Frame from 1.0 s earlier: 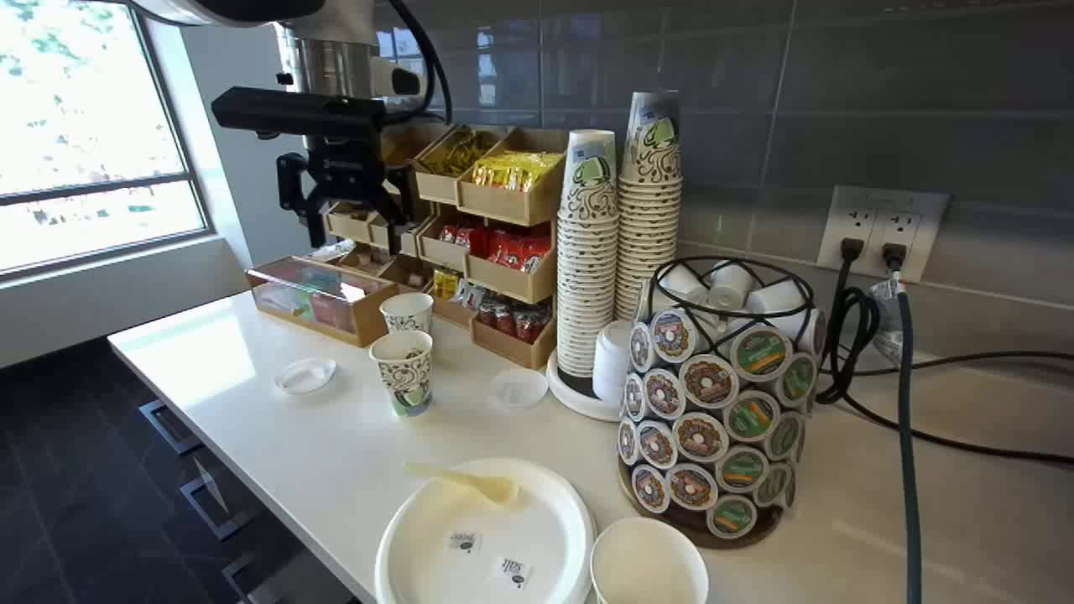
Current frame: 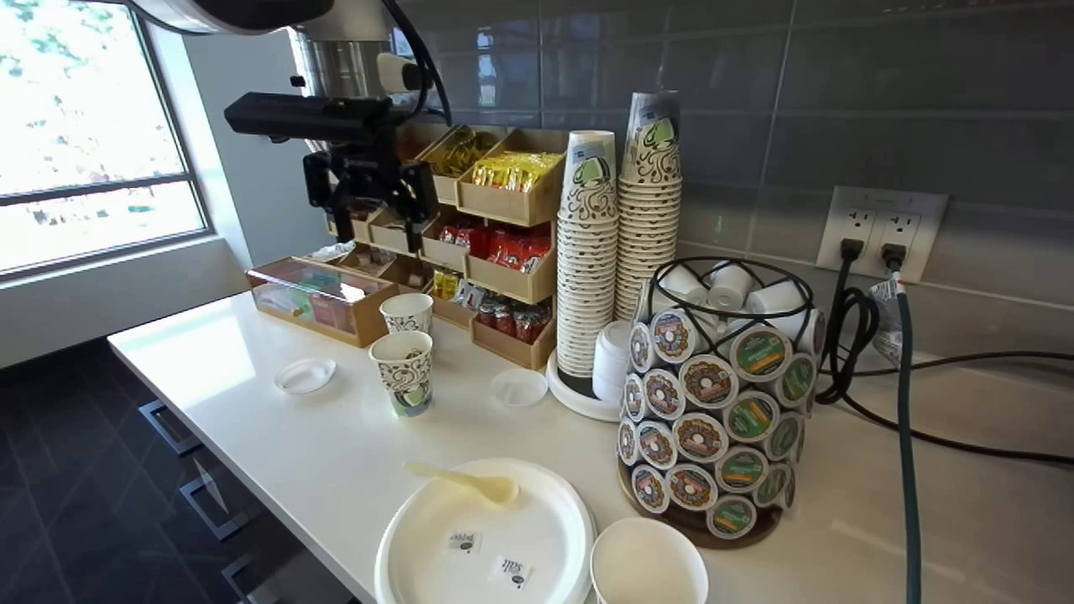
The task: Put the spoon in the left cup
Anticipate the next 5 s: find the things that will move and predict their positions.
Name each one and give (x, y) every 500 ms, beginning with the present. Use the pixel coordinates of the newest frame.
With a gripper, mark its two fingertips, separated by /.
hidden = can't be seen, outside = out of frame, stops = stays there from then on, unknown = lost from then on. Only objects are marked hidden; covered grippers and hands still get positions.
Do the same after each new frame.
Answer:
gripper: (416, 251)/(352, 243) (488, 301)/(437, 284) (496, 386)/(465, 355) (468, 423)/(448, 383) (452, 451)/(445, 405) (431, 494)/(442, 439) (433, 489)/(444, 447) (444, 496)/(454, 459) (452, 500)/(460, 470) (452, 505)/(459, 478) (457, 498)/(461, 483)

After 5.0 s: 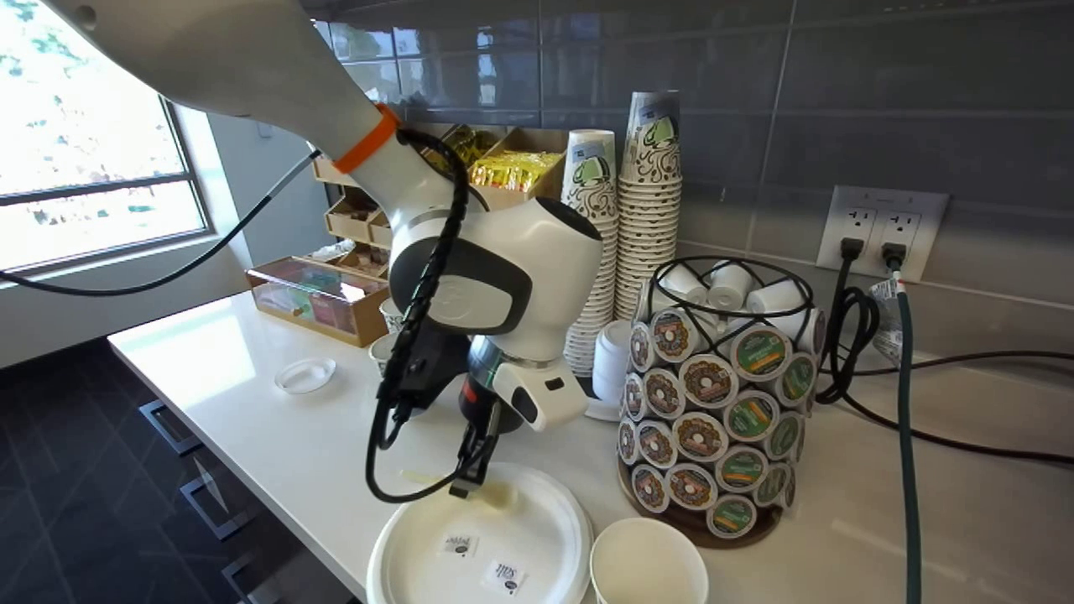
pale yellow plastic spoon: (463, 488) (468, 482) (419, 431) (360, 367) (320, 317) (306, 298) (309, 288) (330, 281) (362, 282) (379, 292) (387, 295)
white paper plate: (480, 550) (504, 533) stops
gripper: (457, 498)/(461, 483) (463, 491)/(465, 482) (416, 446)/(419, 437) (351, 373)/(354, 365) (313, 317)/(317, 309) (307, 307)/(309, 300) (296, 289)/(298, 281) (327, 284)/(329, 277) (359, 287)/(360, 280) (378, 296)/(380, 289) (382, 304)/(389, 282)

